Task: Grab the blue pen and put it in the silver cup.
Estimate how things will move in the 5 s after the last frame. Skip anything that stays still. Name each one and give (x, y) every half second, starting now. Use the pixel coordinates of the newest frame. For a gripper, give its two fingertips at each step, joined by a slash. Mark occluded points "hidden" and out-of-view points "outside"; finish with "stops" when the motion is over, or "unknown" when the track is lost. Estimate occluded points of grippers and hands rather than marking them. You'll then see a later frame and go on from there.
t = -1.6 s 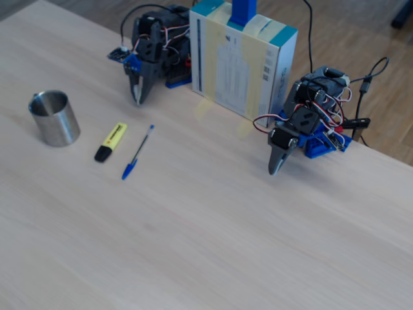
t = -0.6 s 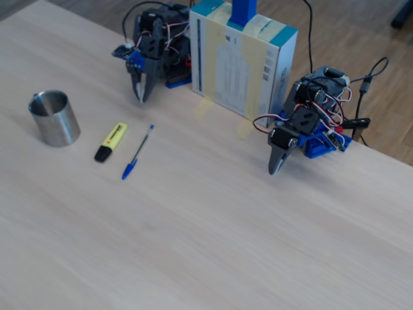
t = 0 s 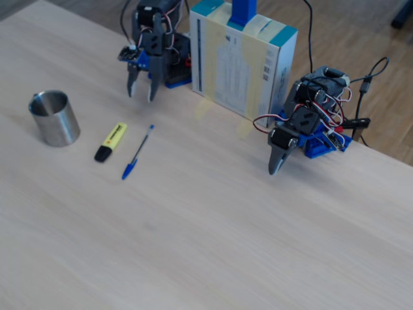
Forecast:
blue ballpoint pen: (138, 152) (138, 152) (138, 152) (138, 152) (138, 152) (138, 152) (138, 152) (139, 152) (141, 152) (145, 151) (149, 138)
gripper: (147, 106)/(137, 103) (144, 114)/(131, 112) (147, 131)/(133, 128) (145, 145)/(132, 141) (145, 154)/(132, 150) (144, 161)/(131, 156) (143, 162)/(130, 156) (140, 161)/(138, 160) (141, 160)/(140, 160) (146, 160)/(145, 160) (147, 148)/(146, 147)

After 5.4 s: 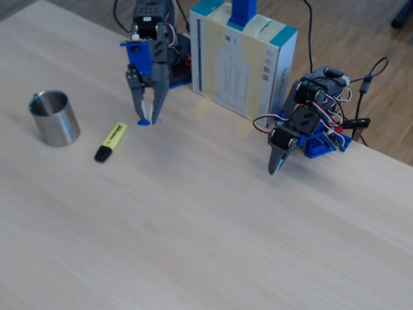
blue ballpoint pen: (150, 121) (119, 101) (62, 81) (34, 83) (16, 84) (16, 85) (15, 87) (19, 92) (25, 96) (30, 100) (36, 103)
gripper: (151, 124)/(150, 124) (118, 96)/(117, 96) (58, 76)/(57, 76) (18, 69)/(17, 69) outside outside outside (5, 85)/(5, 84) (14, 92)/(14, 92) (22, 98)/(22, 98) (28, 102)/(28, 101)

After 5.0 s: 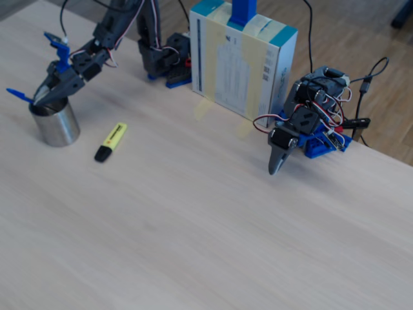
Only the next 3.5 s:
blue ballpoint pen: (36, 103) (43, 114) stops
gripper: (28, 102)/(28, 101) (29, 104)/(25, 100) (31, 100)/(24, 94) (58, 97)/(46, 93) (89, 97)/(78, 92) (110, 106)/(101, 102) (130, 105)/(130, 104) (135, 106)/(135, 106)

